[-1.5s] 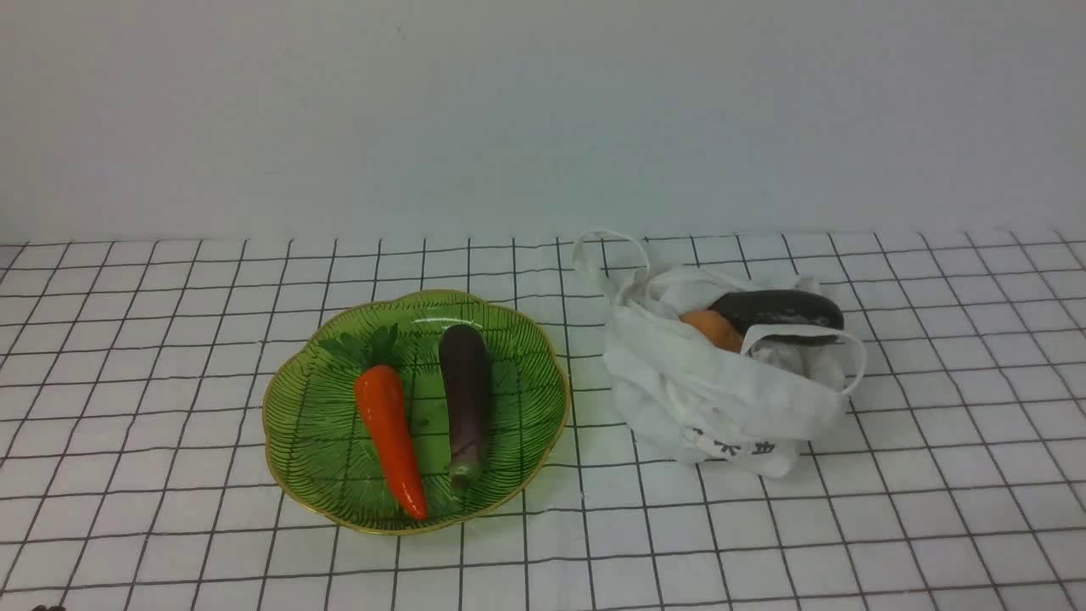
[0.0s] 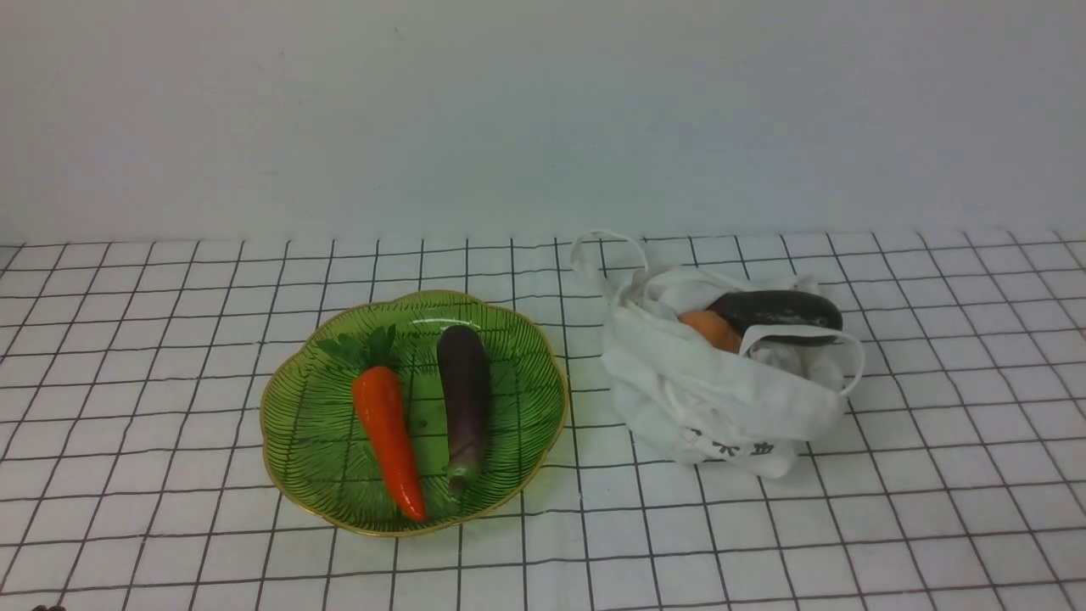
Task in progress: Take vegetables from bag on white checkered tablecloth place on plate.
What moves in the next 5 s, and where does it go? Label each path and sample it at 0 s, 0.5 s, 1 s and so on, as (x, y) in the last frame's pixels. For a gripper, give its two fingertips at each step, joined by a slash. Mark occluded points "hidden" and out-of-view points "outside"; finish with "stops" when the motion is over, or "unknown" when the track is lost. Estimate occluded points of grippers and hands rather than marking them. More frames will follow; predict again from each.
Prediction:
dark purple eggplant: (767, 314) (767, 314) (767, 314) (767, 314) (767, 314) (767, 316) (782, 221) (589, 276) (429, 331) (402, 392) (370, 468)
white cloth bag: (725, 370) (725, 370) (725, 370) (725, 370) (725, 370) (725, 370) (684, 321) (694, 321) stops
robot's right gripper: outside outside (964, 222)/(964, 222) (804, 260)/(834, 254) (767, 324)/(817, 305) (779, 326)/(818, 314) (813, 219)/(861, 210) (729, 233)/(775, 228) (448, 340)/(498, 333) (438, 384)/(486, 374) (486, 340)/(554, 302)

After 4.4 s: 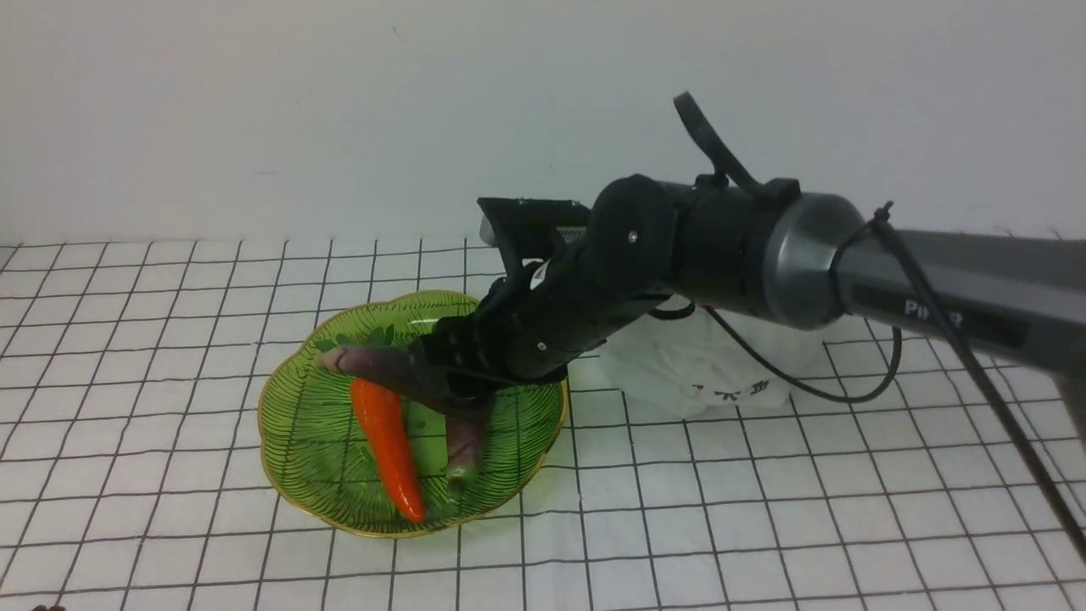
dark purple eggplant: (409, 373) (373, 465) (355, 479) (360, 467) stops
purple eggplant with green stem: (465, 402) (463, 404) (438, 414) stops
robot's right gripper: (436, 386)/(483, 377) (454, 373)/(526, 342) (814, 76)/(825, 69) outside outside outside outside outside outside stops

